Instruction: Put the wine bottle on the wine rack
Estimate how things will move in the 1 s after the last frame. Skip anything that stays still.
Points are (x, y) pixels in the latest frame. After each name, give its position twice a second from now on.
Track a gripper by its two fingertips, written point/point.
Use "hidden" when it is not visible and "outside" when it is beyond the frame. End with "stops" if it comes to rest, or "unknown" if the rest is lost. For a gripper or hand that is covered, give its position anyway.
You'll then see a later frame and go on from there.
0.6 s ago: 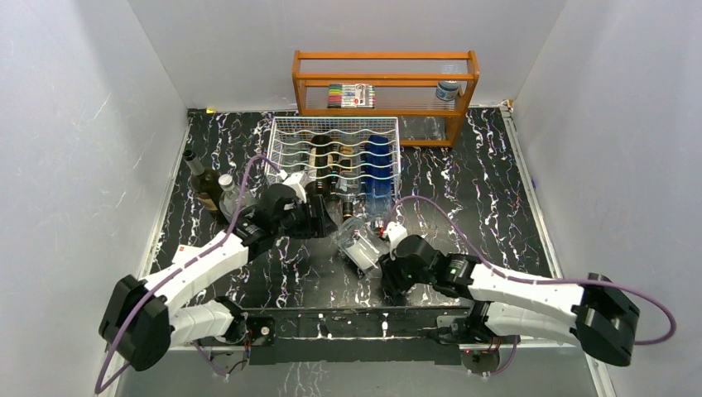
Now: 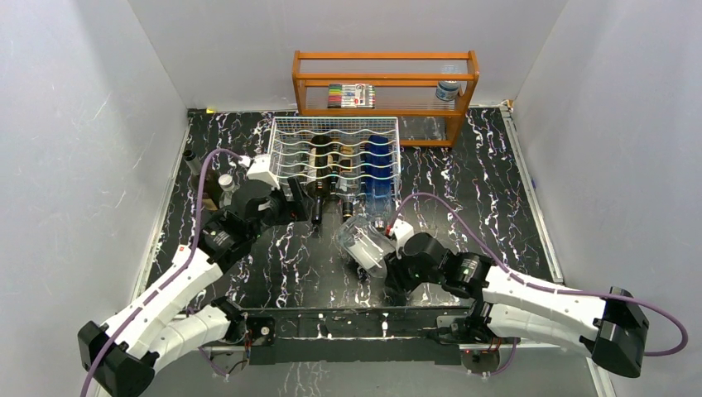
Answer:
clear glass bottle: (366, 248) (353, 189) (371, 160)
robot's left gripper: (284, 202)/(311, 199) (266, 190)/(297, 187) (265, 192)/(298, 191)
robot's right gripper: (385, 281)/(393, 274) (365, 227)/(376, 220) (380, 179)/(392, 179)

